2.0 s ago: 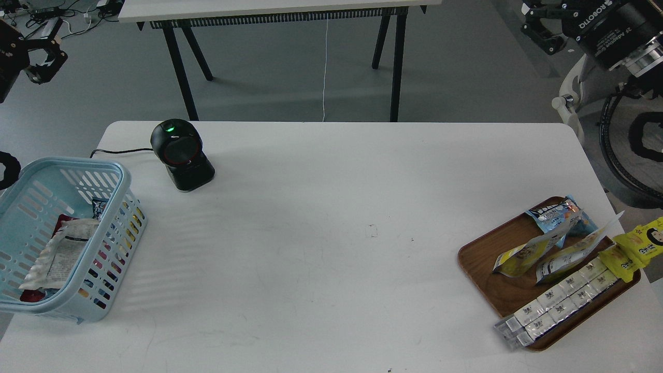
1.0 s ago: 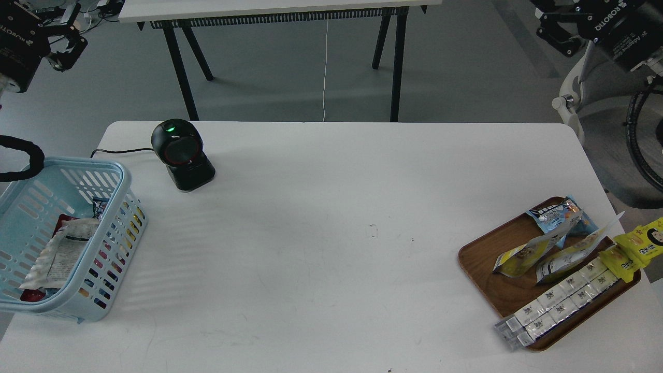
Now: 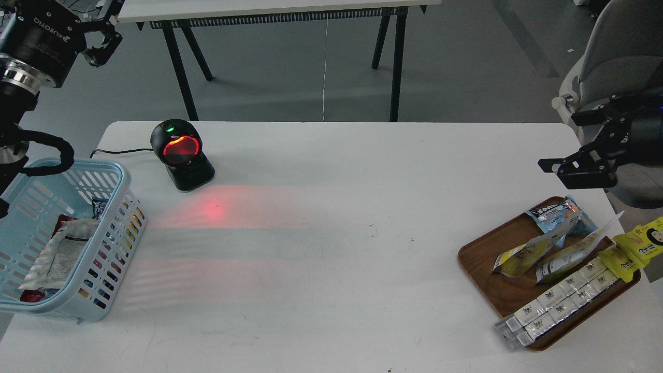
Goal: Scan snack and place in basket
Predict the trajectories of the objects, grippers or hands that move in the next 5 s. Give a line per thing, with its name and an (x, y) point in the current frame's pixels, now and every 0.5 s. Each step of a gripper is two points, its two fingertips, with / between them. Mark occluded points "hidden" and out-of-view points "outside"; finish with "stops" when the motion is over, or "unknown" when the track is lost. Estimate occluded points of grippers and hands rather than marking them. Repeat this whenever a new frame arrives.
robot's left gripper: outside/(120, 10) outside/(122, 14) outside/(132, 18) outside/(146, 22) outside/(147, 23) outside/(153, 28) outside/(150, 27) outside/(148, 32) outside/(147, 33) stops
robot's right gripper: (544, 167)/(575, 124) (547, 186)/(573, 138) (548, 205)/(572, 158) (526, 226)/(545, 180) (558, 221)/(582, 175) (580, 246)/(606, 203) (541, 250)/(560, 205) (538, 249)/(556, 206) (534, 248)/(553, 207) (532, 244)/(549, 207) (532, 247)/(546, 219)

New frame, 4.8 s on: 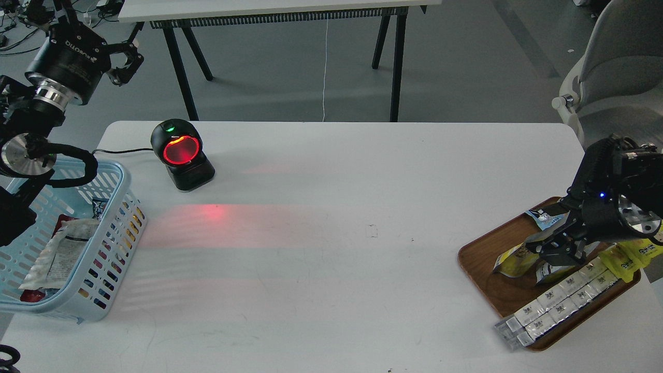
yellow and white snack pouch: (532, 250) (531, 250) (529, 248) (526, 246) (523, 241) (523, 238) (521, 236) (514, 228) (473, 216) (401, 206) (334, 227)
robot's right gripper: (532, 248)/(547, 216) (532, 246)/(543, 222) (534, 243)/(542, 225) (529, 240)/(535, 227) (528, 235)/(531, 230) (529, 231)/(529, 231) (529, 233)/(529, 233) (526, 219)/(526, 219) (486, 201)/(486, 201) (410, 200)/(410, 200) (337, 216)/(337, 216)

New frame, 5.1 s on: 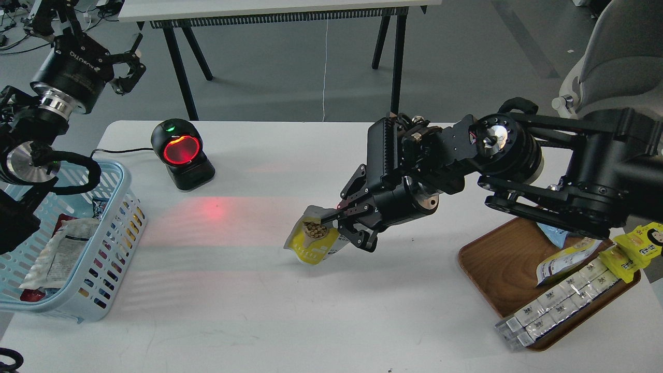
yellow and white snack pouch: (318, 234) (311, 260) (323, 269) (328, 271) stops
robot's left gripper: (97, 0)/(145, 44) (96, 0)/(145, 44) (97, 1)/(145, 45) (98, 2)/(146, 45) outside/(153, 42) (113, 2)/(160, 46) outside/(166, 40) outside outside outside (406, 166)/(373, 140)
robot's right gripper: (325, 225)/(325, 225) (319, 248)/(319, 247) (327, 274)/(328, 228) (306, 228)/(314, 177) outside outside outside outside outside outside outside

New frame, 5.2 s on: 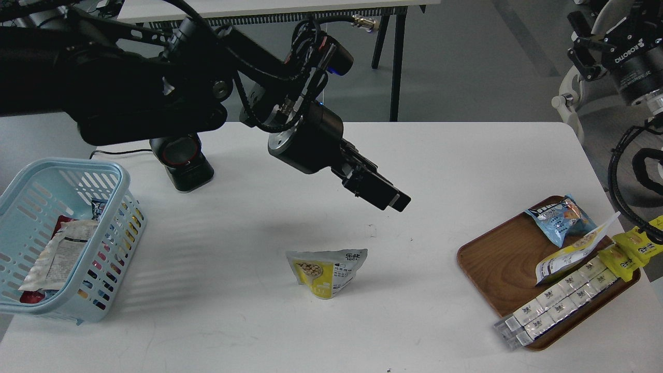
yellow and white snack pouch: (328, 271) (328, 271) (328, 271) (328, 273) (327, 276) (325, 275) (315, 236) (282, 170) (242, 150) (220, 151) (217, 148)
robot's left gripper: (399, 202)/(369, 172) (370, 239)/(346, 209) (355, 264)/(333, 235) (343, 286)/(330, 267) (329, 275)/(329, 275) (330, 273)/(330, 273) (324, 238)/(324, 238) (289, 146)/(289, 146) (246, 147)/(246, 147) (227, 151)/(227, 151) (222, 145)/(222, 145)
robot's right gripper: outside/(576, 10) outside/(574, 22) outside/(576, 21) outside/(579, 20) outside/(584, 17) outside/(585, 17) outside/(585, 16) outside/(586, 11) outside/(588, 8) outside/(591, 4) outside/(592, 4)

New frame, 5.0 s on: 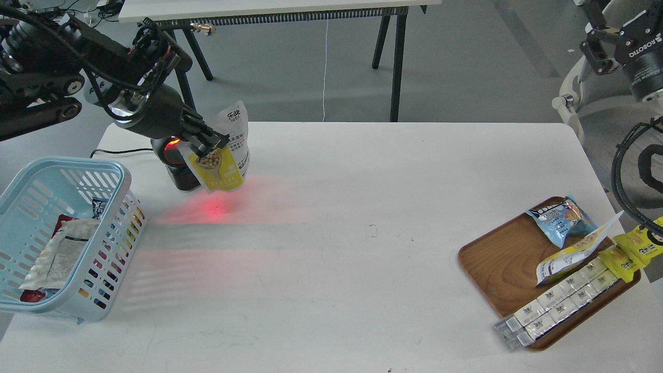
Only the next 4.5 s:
yellow and white snack pouch: (217, 148) (186, 143) (105, 70) (51, 115) (21, 184) (29, 212) (65, 220) (87, 225) stops
robot's left gripper: (222, 145)/(222, 145) (188, 138)/(188, 138) (101, 64)/(101, 64) (21, 133)/(21, 133) (5, 178)/(5, 178) (10, 207)/(8, 207) (31, 209)/(9, 201) (43, 131)/outside outside outside
robot's right gripper: outside/(592, 4) outside/(591, 4) outside/(588, 5) outside/(586, 4) outside/(583, 4) outside/(583, 3) outside/(584, 1) outside/(583, 2) outside outside

